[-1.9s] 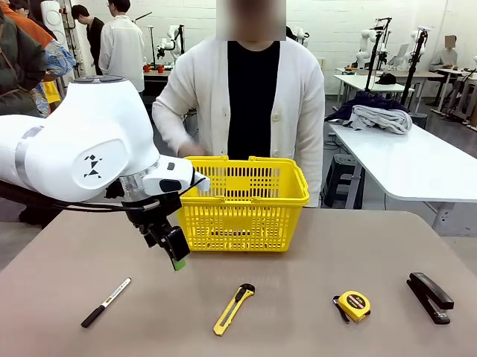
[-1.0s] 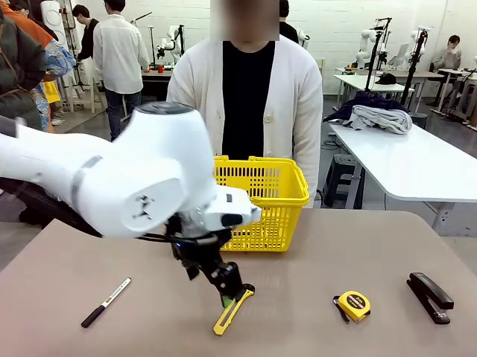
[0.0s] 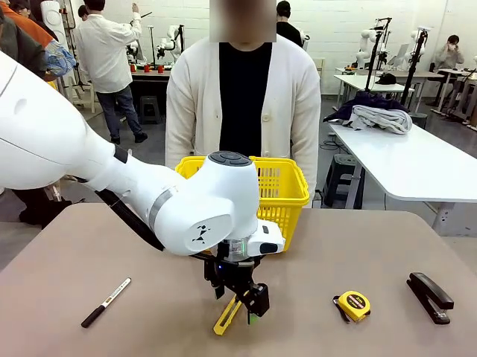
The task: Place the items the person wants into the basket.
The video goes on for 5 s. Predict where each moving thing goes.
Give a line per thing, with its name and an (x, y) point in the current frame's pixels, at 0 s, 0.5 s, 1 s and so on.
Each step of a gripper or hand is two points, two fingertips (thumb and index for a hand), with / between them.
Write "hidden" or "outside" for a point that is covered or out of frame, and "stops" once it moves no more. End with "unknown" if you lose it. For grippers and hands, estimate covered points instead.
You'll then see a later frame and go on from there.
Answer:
yellow utility knife: (234, 309) (234, 309) (234, 309) (233, 309) (233, 307) (224, 284) (203, 242) (192, 226) (193, 215) (210, 187) (228, 162)
robot's left gripper: (252, 322)/(222, 299) (251, 319)/(221, 297) (250, 317)/(222, 297) (245, 314)/(231, 304) (242, 311)/(236, 307) (239, 287)/(230, 280) (207, 240)/(199, 231) (201, 233)/(193, 225) (201, 230)/(194, 221) (209, 171)/(209, 163) (232, 168)/(233, 162)

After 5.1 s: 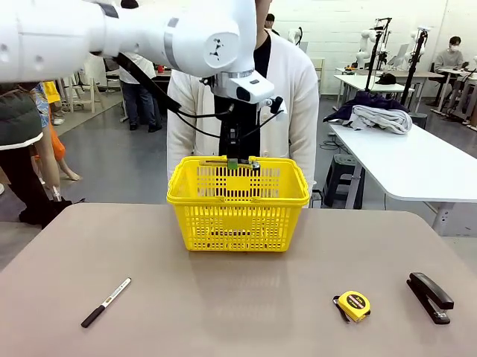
yellow utility knife: (230, 164) (235, 177) (235, 192) (236, 209) (236, 222) stops
robot's left gripper: (233, 169)/(233, 164) (237, 183)/(236, 179) (236, 198)/(235, 193) (237, 212)/(236, 208) (238, 214)/(236, 206) (238, 212)/(235, 198) (239, 211)/(235, 196) (242, 183)/(238, 168) (182, 184)/(179, 160) (132, 223)/(132, 194) (134, 233)/(133, 206)

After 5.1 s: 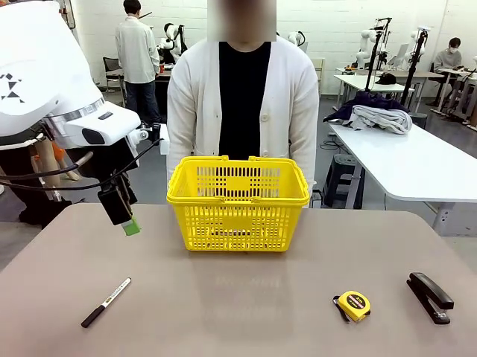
hand on the right: outside outside outside outside outside outside outside (304, 215)/(308, 225) (323, 196)/(325, 209) (339, 248)/(355, 279) (341, 241)/(355, 272)
robot's left gripper: (134, 232)/(133, 205) (133, 229)/(132, 203) (59, 173)/(73, 157) outside outside outside stops

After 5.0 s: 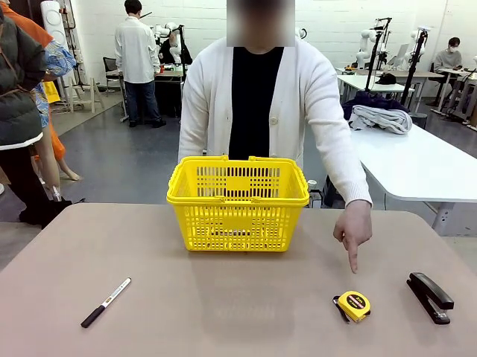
robot's right gripper: outside outside/(463, 212) (407, 243)/(379, 253) (394, 262)/(365, 272) (393, 262)/(364, 271) (391, 262)/(362, 272) (366, 270)/(338, 283) (361, 287)/(333, 302) (359, 298)/(334, 316) (355, 305)/(338, 317) (355, 303)/(338, 315)

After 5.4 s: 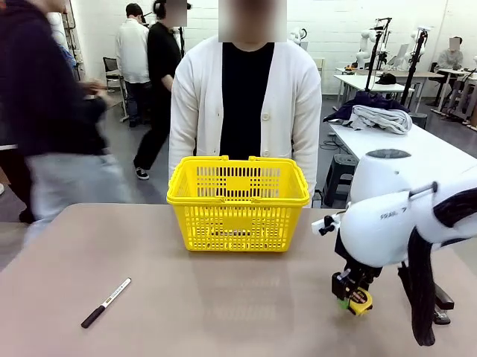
yellow tape measure: (357, 301) (427, 240) (430, 216) (430, 216) (414, 199) (317, 141) (287, 153) (258, 165) (242, 174) (247, 179) (252, 184)
robot's right gripper: (359, 295)/(341, 306) (429, 232)/(405, 244) (431, 210)/(407, 221) (430, 211)/(407, 222) (417, 198)/(396, 210) (318, 138)/(304, 151) (254, 136)/(244, 149) (236, 164)/(229, 176) (236, 167)/(229, 179) (237, 169)/(231, 181) (246, 181)/(243, 191)

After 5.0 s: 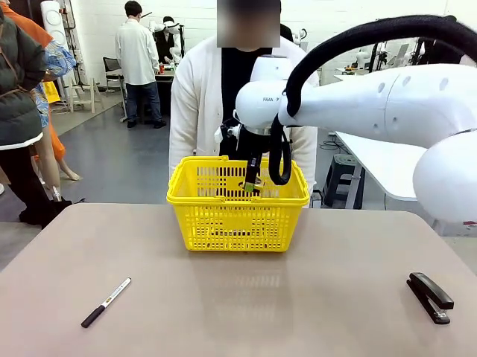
yellow tape measure: (252, 184) (249, 202) (250, 210) (250, 217) (250, 224) stops
robot's right gripper: (246, 181)/(243, 191) (244, 196)/(241, 206) (245, 202)/(243, 211) (247, 203)/(244, 214) (250, 187)/(246, 201) (251, 182)/(247, 196) (287, 152)/(278, 167) (387, 175)/(369, 190) (397, 211)/(380, 227) (386, 211)/(370, 227) (387, 209)/(371, 225)

